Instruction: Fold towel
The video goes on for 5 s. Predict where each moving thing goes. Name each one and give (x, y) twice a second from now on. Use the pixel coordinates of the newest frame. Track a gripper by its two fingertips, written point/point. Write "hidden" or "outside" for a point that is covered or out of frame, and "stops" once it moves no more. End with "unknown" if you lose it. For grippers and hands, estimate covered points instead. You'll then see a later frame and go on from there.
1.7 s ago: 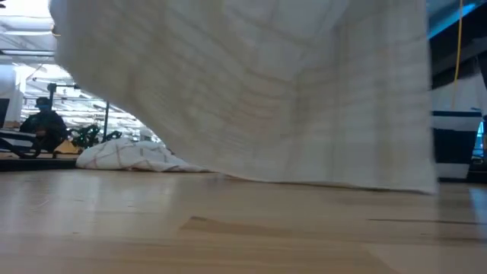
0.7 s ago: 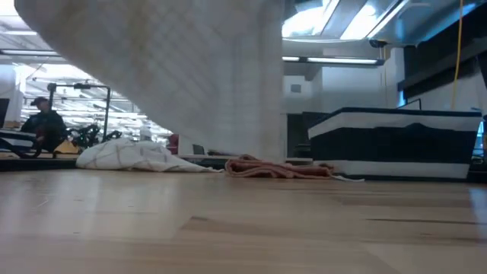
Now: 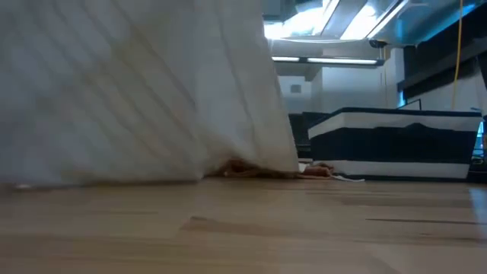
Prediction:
white towel with beige checks: (137, 91) (166, 155) (189, 170) (209, 174) (222, 186) (228, 190) (234, 157) (213, 199) (221, 207) (224, 208) (224, 209)
robot's right gripper: outside outside outside outside (427, 45)/(425, 46) (421, 40)/(419, 41) (422, 43)/(420, 44) (461, 139)/(453, 137) outside/(456, 143) outside/(463, 147) outside

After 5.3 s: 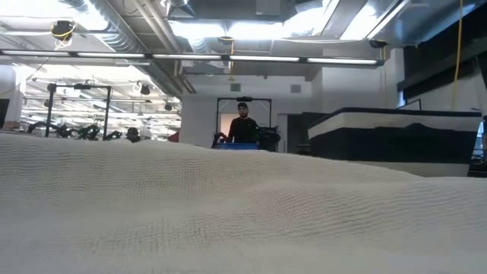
white towel with beige checks: (224, 209) (224, 209) (236, 99) (232, 76) (243, 68) (245, 68) (213, 76) (219, 76) (228, 76) (240, 91) (235, 121)

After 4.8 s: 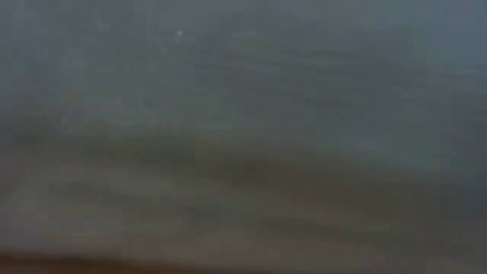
white towel with beige checks: (243, 126) (221, 113) (217, 80) (211, 72) (211, 72) (221, 81) (231, 95) (228, 112) (225, 130) (213, 138) (199, 145)
robot's right gripper: outside outside outside outside outside outside outside outside outside (325, 25)/(325, 25) (306, 44)/(306, 44)

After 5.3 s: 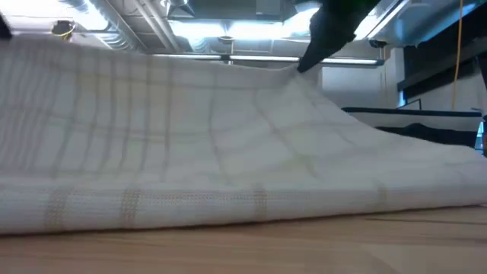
white towel with beige checks: (190, 148) (185, 157) (181, 166) (186, 174) (198, 184) (199, 185) (207, 187) (224, 194) (221, 197) stops
folded rust-orange towel: hidden hidden (301, 170) (301, 170) (301, 170) (301, 170) (304, 171) (313, 172) stops
robot's left gripper: (5, 37)/(5, 37) outside (18, 102)/(18, 102) (21, 106)/(21, 106) (16, 102)/(17, 109) (2, 102)/outside outside outside outside outside outside
robot's right gripper: (298, 58)/(298, 58) (276, 91)/(276, 91) (277, 116)/(277, 116) (278, 123)/(278, 123) (278, 125)/(282, 120) (288, 86)/(286, 89) (412, 164)/(382, 163) outside (378, 98)/(357, 96) (327, 158)/(319, 155) (316, 160)/(315, 154)

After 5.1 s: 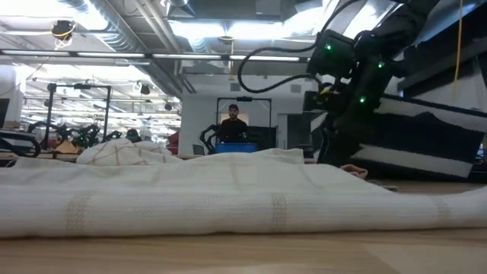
white towel with beige checks: (221, 197) (219, 196) (202, 194) (202, 194) (202, 195) (202, 195) (198, 196) (198, 196) (214, 201) (231, 212) (235, 217)
folded rust-orange towel: (309, 172) (304, 171) (291, 170) (291, 170) (292, 170) (292, 170) (268, 170) stops
robot's left gripper: outside outside outside outside outside outside outside outside outside outside (105, 124)/(111, 126)
robot's right gripper: (318, 161)/(315, 157) (324, 175)/(317, 170) (313, 166)/(315, 155) (290, 142)/(292, 133) (314, 144)/(314, 134) (296, 166)/(297, 157) (302, 163)/(306, 153) (269, 108)/(270, 111) (391, 179)/(355, 178) outside (375, 102)/(363, 103)

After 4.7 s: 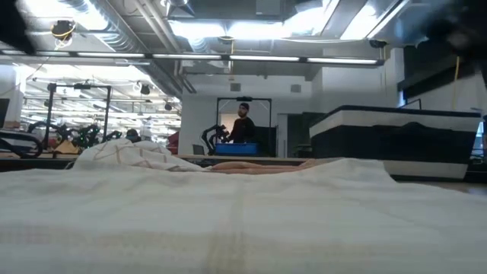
robot's left gripper: (46, 55)/(38, 35) (103, 150)/(108, 153) (73, 175)/(80, 181) (99, 141)/(104, 144) (132, 69)/(125, 52) (52, 138)/(13, 136) (12, 173)/outside (3, 187)/outside (6, 187)/outside (5, 180)/outside outside
robot's right gripper: outside (363, 144)/(358, 141) (372, 173)/(373, 168) (357, 147)/(358, 145) (377, 97)/(362, 105) (378, 101)/(363, 109) (372, 88)/(357, 100) (420, 78)/(386, 101) (438, 171)/(404, 171) (443, 168)/(408, 167) (444, 160)/(410, 159)

